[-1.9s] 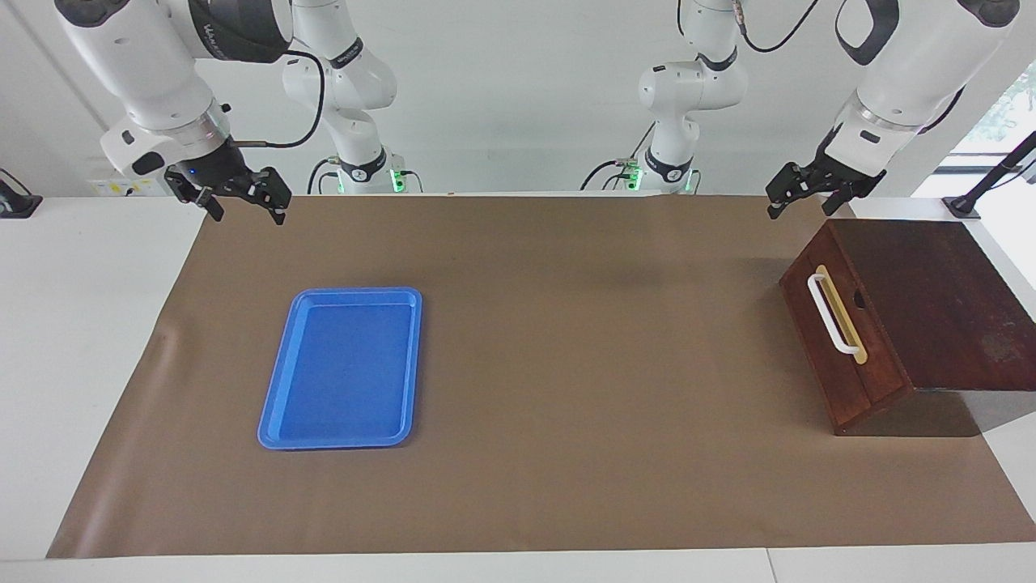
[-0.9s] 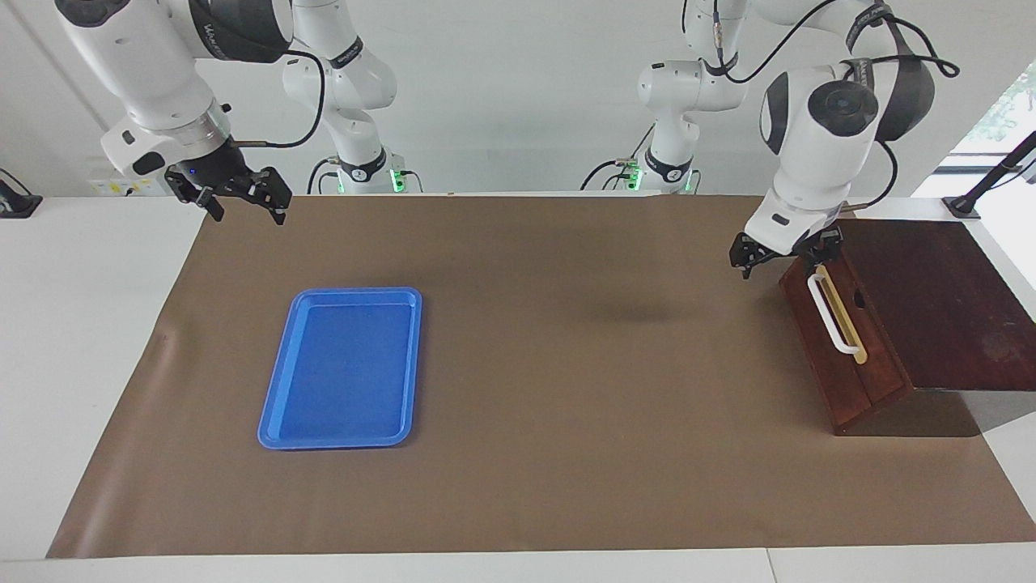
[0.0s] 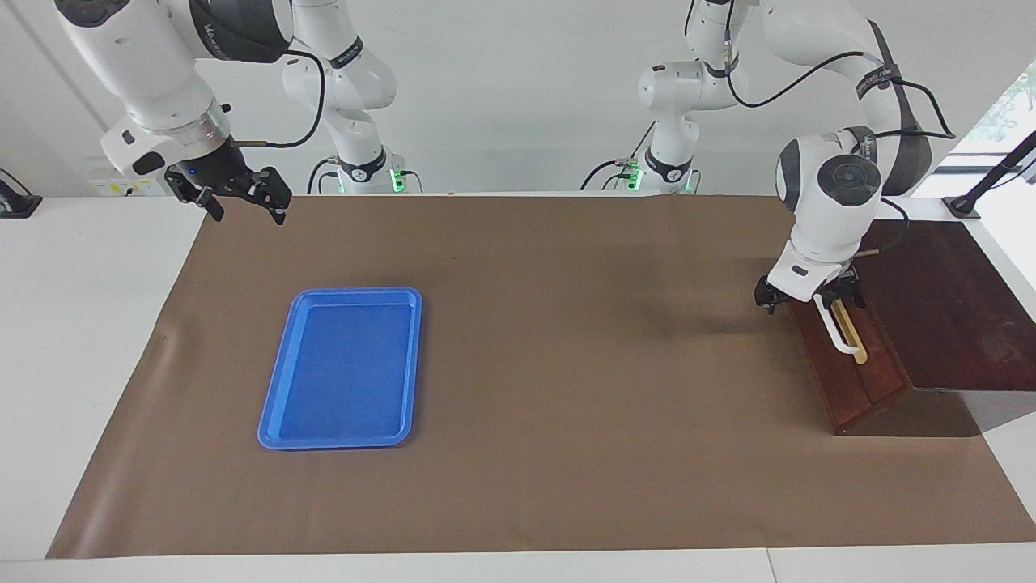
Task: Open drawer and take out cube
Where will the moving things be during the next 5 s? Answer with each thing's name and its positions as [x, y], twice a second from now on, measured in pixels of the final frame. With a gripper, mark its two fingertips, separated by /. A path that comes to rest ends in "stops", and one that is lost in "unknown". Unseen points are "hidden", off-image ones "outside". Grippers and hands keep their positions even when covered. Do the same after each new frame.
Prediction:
wooden drawer with white handle: [895, 324] [895, 324] [895, 324] [869, 324] [839, 323] [818, 323] stops
yellow cube: hidden hidden hidden [855, 321] [833, 321] [811, 322] stops
robot's left gripper: [773, 311]/[825, 306] [778, 315]/[830, 309] [777, 320]/[828, 314] [750, 325]/[800, 318] [709, 325]/[758, 318] [689, 322]/[737, 315] [673, 314]/[722, 307] [707, 301]/[757, 289] [822, 298]/[851, 269] [845, 323]/[839, 283] [831, 334]/[821, 294]

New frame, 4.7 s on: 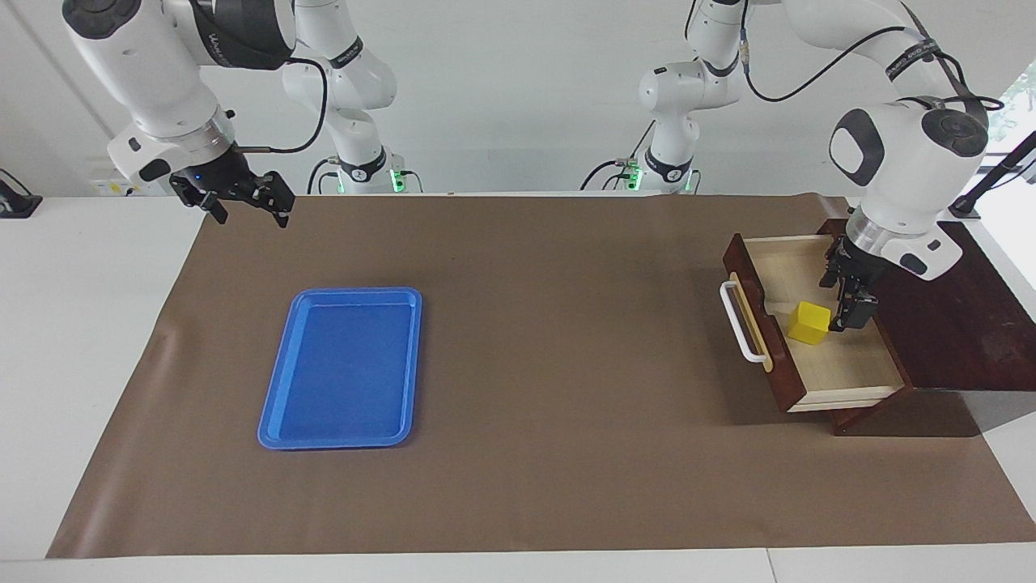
yellow cube: [808, 322] [808, 322] [808, 322] [808, 316] [784, 294] [689, 271] [613, 248] [597, 260] [572, 266] [561, 271] [560, 273]
robot's left gripper: [839, 328]/[829, 287] [822, 341]/[813, 302] [823, 345]/[813, 309] [817, 337]/[810, 315] [806, 311]/[797, 286] [690, 292]/[680, 267] [629, 263]/[615, 239] [614, 280]/[600, 256] [587, 283]/[576, 259] [574, 289]/[566, 265] [574, 291]/[566, 267]
robot's right gripper: [225, 219]/[282, 223] [226, 219]/[282, 223] [223, 220]/[279, 224] [222, 221]/[279, 224] [222, 221]/[279, 224] [218, 224]/[274, 228] [252, 231]/[291, 254] [344, 247]/[361, 284] [404, 271]/[415, 312] [454, 287]/[464, 330] [505, 287]/[520, 329]

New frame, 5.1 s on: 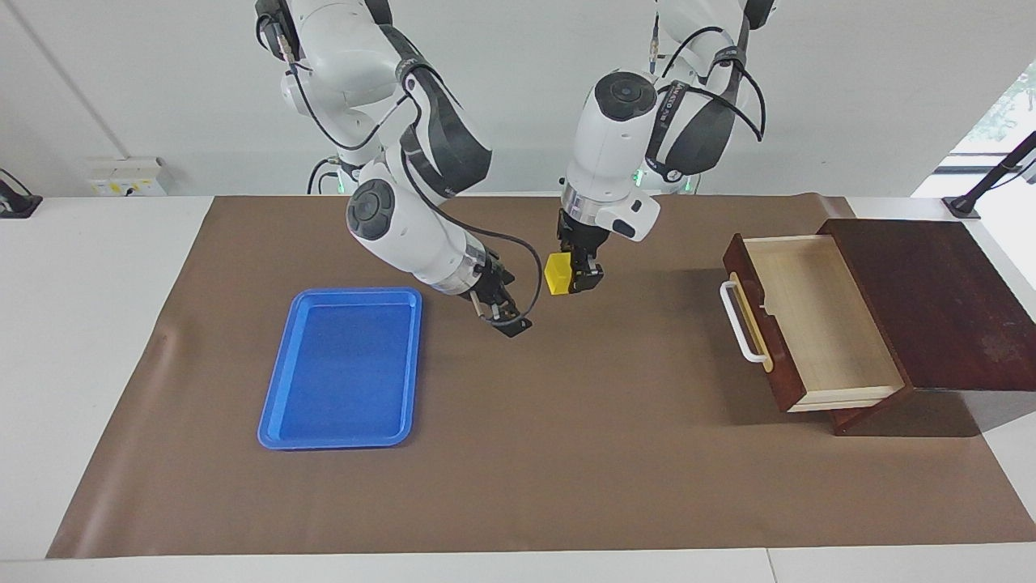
robot's left gripper: [574, 291]/[566, 267] [577, 294]/[568, 271] [577, 296]/[567, 273] [580, 298]/[571, 274] [579, 297]/[570, 274] [579, 297]/[569, 274] [579, 297]/[569, 274] [579, 297]/[569, 274] [579, 298]/[570, 275] [578, 299]/[568, 276] [610, 307]/[589, 267]
robot's right gripper: [511, 284]/[526, 325] [521, 266]/[537, 308] [530, 254]/[546, 296] [540, 252]/[555, 294] [541, 255]/[556, 297] [539, 260]/[553, 302] [545, 263]/[561, 305] [552, 266]/[566, 302] [558, 274]/[567, 298] [556, 275]/[566, 299] [550, 279]/[560, 303]

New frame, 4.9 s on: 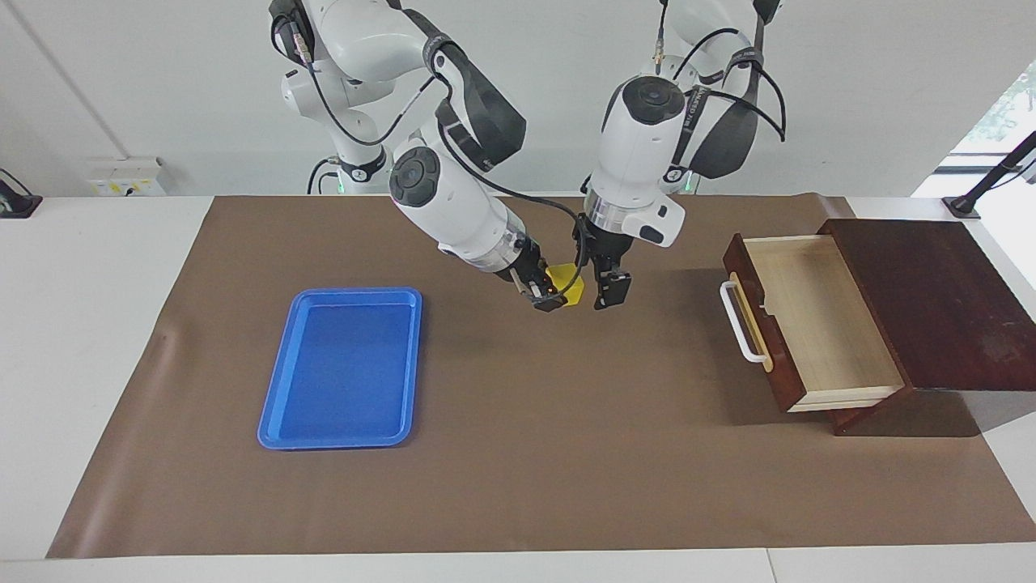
wooden drawer with white handle: [814, 324] [814, 324] [814, 324] [823, 324] [842, 324] [885, 324] [895, 324] stops
yellow cube: [563, 285] [513, 309] [356, 364] [334, 363] [343, 361] [350, 361] stops
robot's left gripper: [600, 306]/[582, 269] [692, 313]/[670, 270] [728, 316]/[709, 274] [774, 323]/[756, 282] [795, 324]/[776, 283] [849, 318]/[828, 278] [861, 315]/[840, 275] [865, 300]/[848, 260] [830, 265]/[837, 227] [776, 230]/[816, 211] [763, 216]/[810, 207]
robot's right gripper: [551, 279]/[561, 303] [511, 303]/[519, 328] [357, 354]/[353, 381] [335, 353]/[330, 379] [344, 353]/[339, 377] [350, 352]/[346, 376] [343, 323]/[341, 364] [314, 260]/[334, 292] [237, 250]/[294, 254] stops

